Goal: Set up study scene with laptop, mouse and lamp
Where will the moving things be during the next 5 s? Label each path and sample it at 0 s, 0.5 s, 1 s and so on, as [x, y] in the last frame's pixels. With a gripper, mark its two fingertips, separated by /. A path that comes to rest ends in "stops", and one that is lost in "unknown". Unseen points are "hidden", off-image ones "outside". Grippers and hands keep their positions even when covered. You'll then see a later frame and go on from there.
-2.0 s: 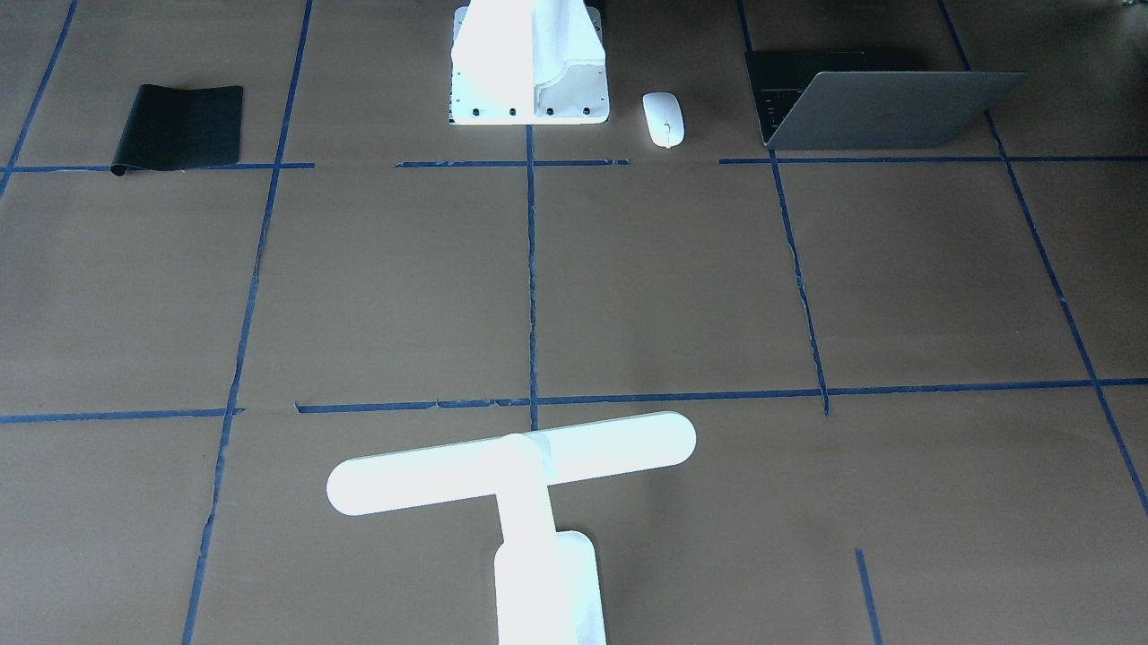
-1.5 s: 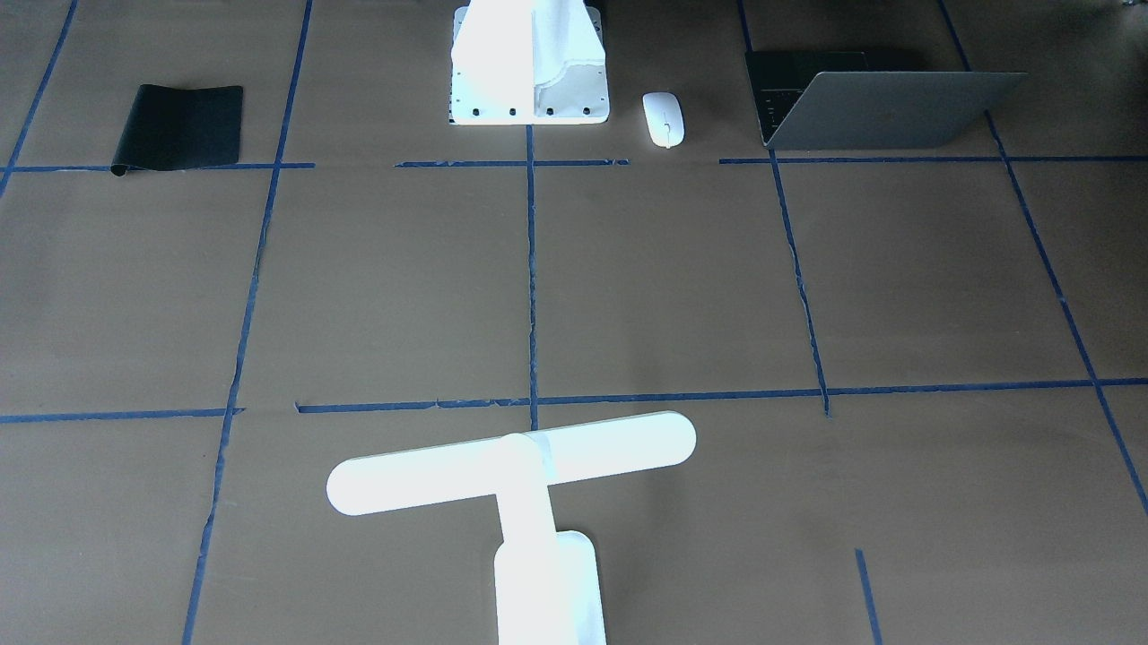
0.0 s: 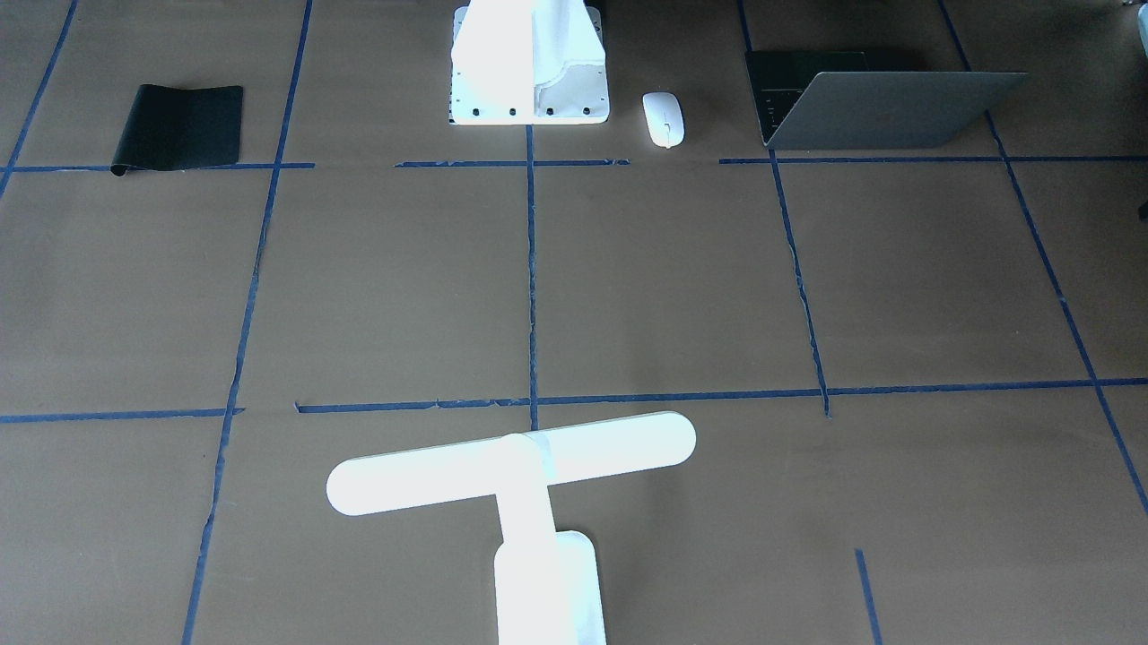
grey laptop: [868, 100] [868, 100] [868, 100] [868, 100] [868, 100] [868, 100] [868, 100] [856, 93] [837, 131] [819, 168] [780, 225]
robot's left gripper: outside/[1142, 217] [1108, 235]/[1045, 190] [991, 162]/[945, 106] [961, 125]/[932, 66] [943, 119]/[922, 60] [935, 114]/[918, 58] [923, 110]/[912, 68] [909, 83]/[907, 79] [902, 74]/[901, 71] [881, 111]/[879, 108] [824, 198]/[823, 194]

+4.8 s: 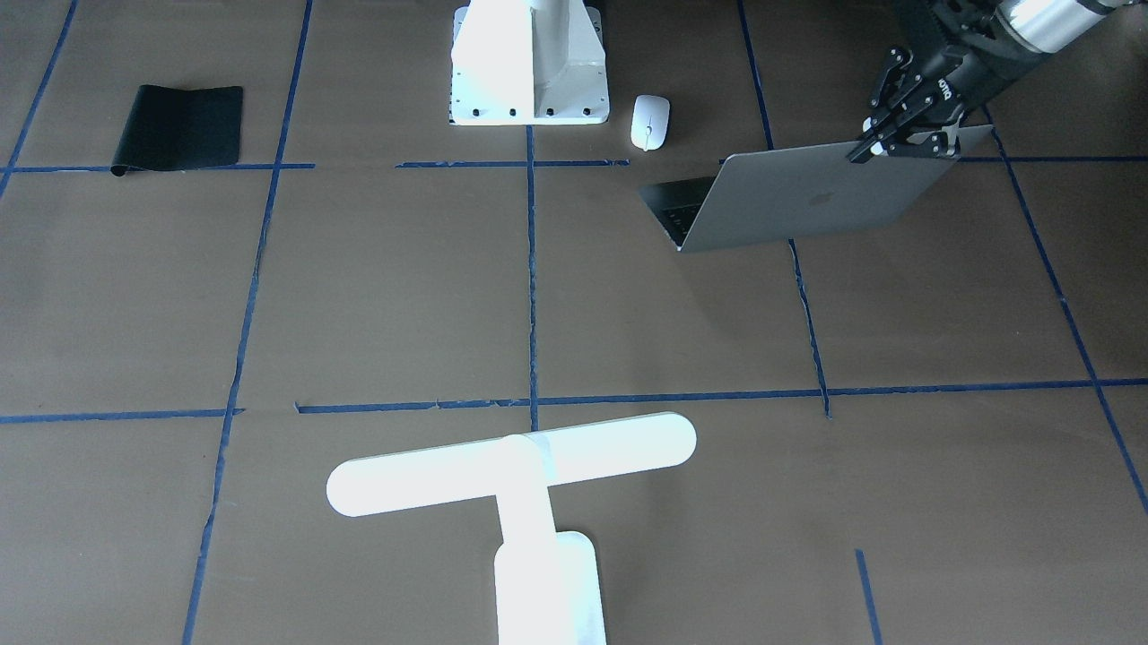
grey laptop: [807, 193] [727, 289] [661, 338] [602, 363] [564, 395] [568, 442] [570, 473] stops
white desk lamp: [524, 511] [524, 511] [537, 513] [556, 517] [569, 518] [572, 512] stops
robot's left gripper: [850, 162]/[848, 159] [752, 277]/[751, 273] [602, 351]/[601, 347] [570, 392]/[569, 388] [576, 404]/[575, 398] [631, 416]/[623, 383] [700, 377]/[681, 319] [780, 300]/[755, 247] [911, 266]/[871, 207] [1088, 252]/[1033, 190] outside

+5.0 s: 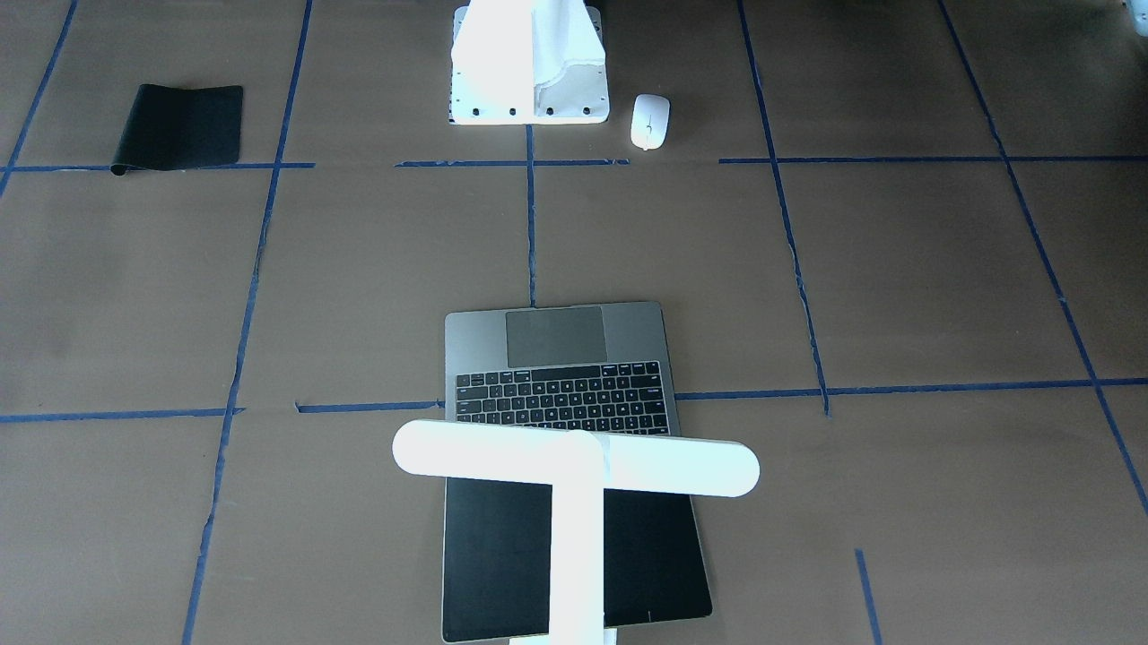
black mouse pad: [181, 127] [181, 127] [181, 127] [181, 127] [182, 127] [183, 127] [221, 159] [277, 207] [334, 254] [354, 348] [351, 384]
robot's right gripper: outside [20, 135]/outside [95, 148]/[41, 157] [116, 151]/[69, 162] [148, 152]/[105, 161] [141, 156]/[136, 157] [159, 142]/[158, 142] [216, 202]/[215, 203] [313, 283]/[312, 283] [330, 382]/[329, 382] [295, 420]/[290, 420]

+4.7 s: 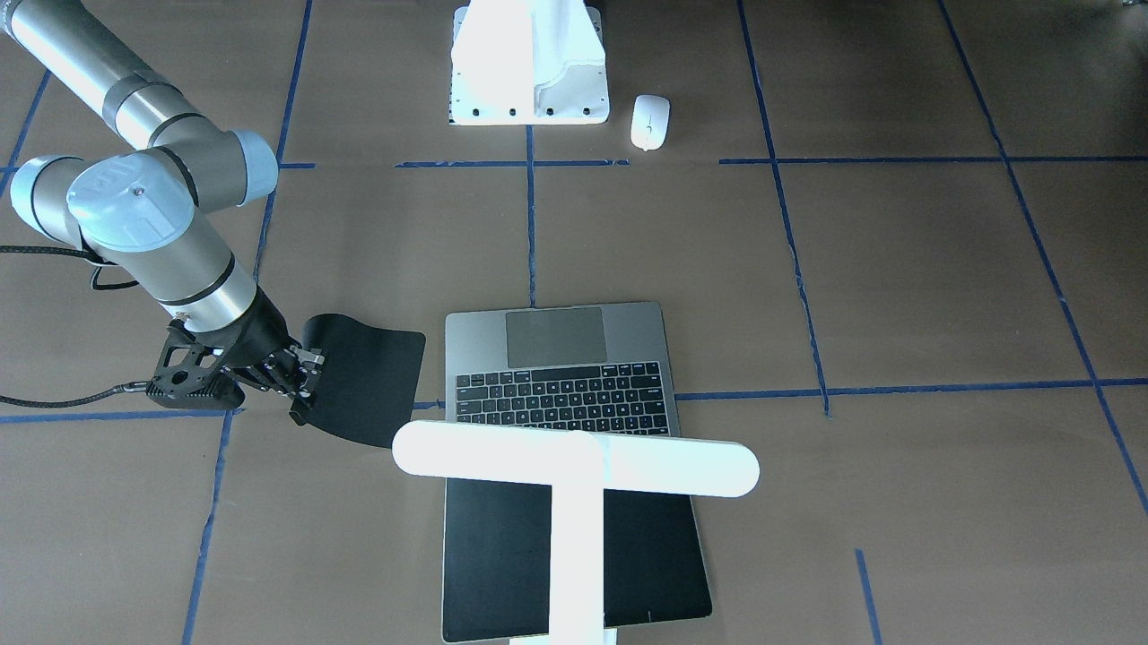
black mouse pad: [361, 380] [346, 387] [331, 393] [321, 398] stops
robot's left gripper: outside outside outside [1139, 157]/[1054, 132] [946, 166]/[876, 144] [794, 132]/[734, 118] [710, 92]/[656, 81] [686, 101]/[634, 92] [676, 112]/[625, 104] [669, 118]/[623, 110] [668, 121]/[626, 113]
robot's right gripper: [313, 402]/[312, 402] [301, 421]/[284, 421] [304, 406]/[241, 407] [215, 358]/[142, 368] [41, 280]/outside outside outside stops

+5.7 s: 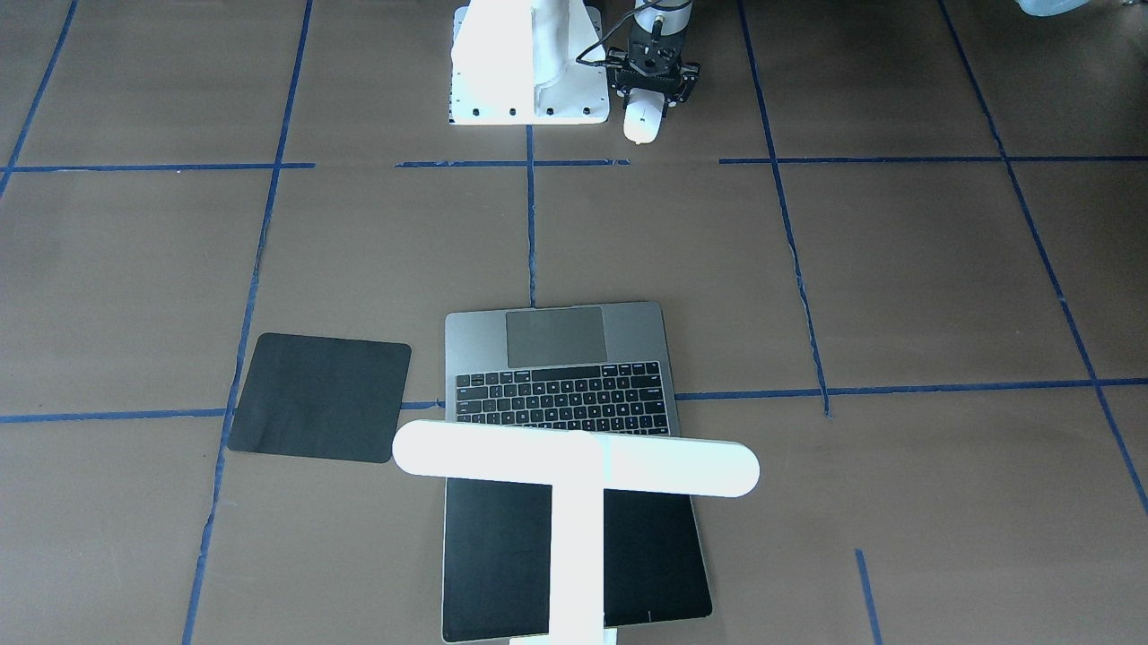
white computer mouse: [644, 115] [629, 149] [613, 183] [535, 234] [466, 284] [416, 330] [366, 375] [350, 391] stops
robot's left gripper: [661, 116]/[627, 110] [669, 138]/[632, 132] [632, 181]/[592, 176] [537, 243]/[495, 241] [431, 301]/[387, 303] [377, 343]/[330, 349] [364, 355]/[301, 365] [360, 339]/[285, 345] [434, 327]/[366, 324] [593, 267]/[528, 252] [681, 236]/[616, 216]

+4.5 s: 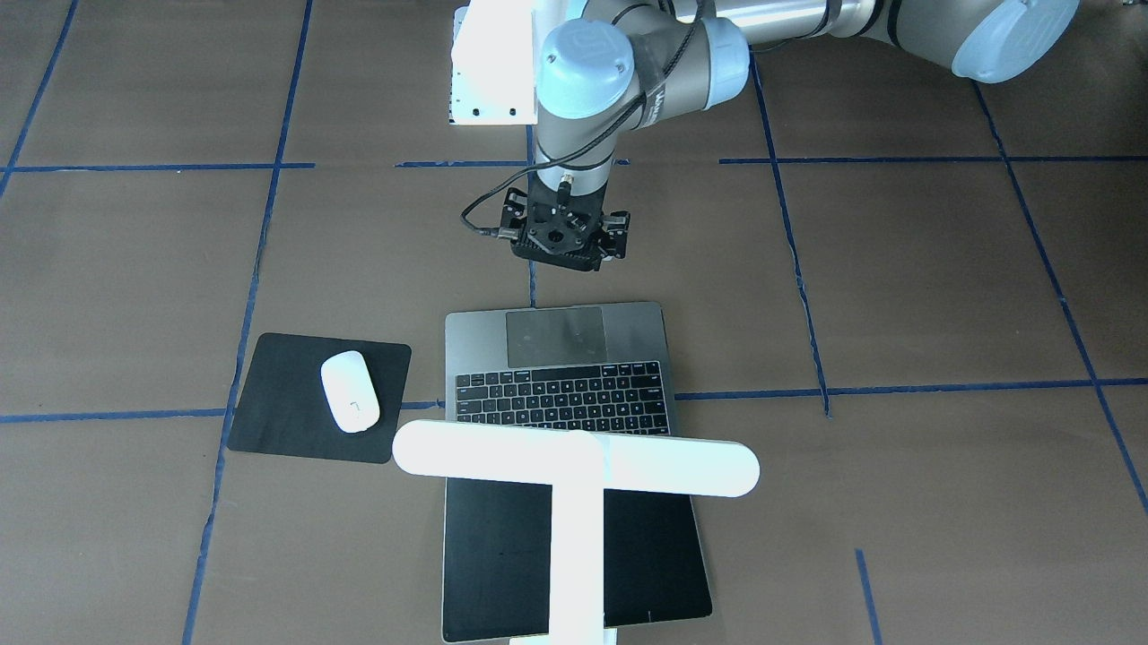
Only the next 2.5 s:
robot's left gripper: [593, 267]/[528, 252] [681, 236]/[616, 216] [854, 231]/[786, 204] [1114, 202]/[1040, 181] outside/[1141, 151] outside

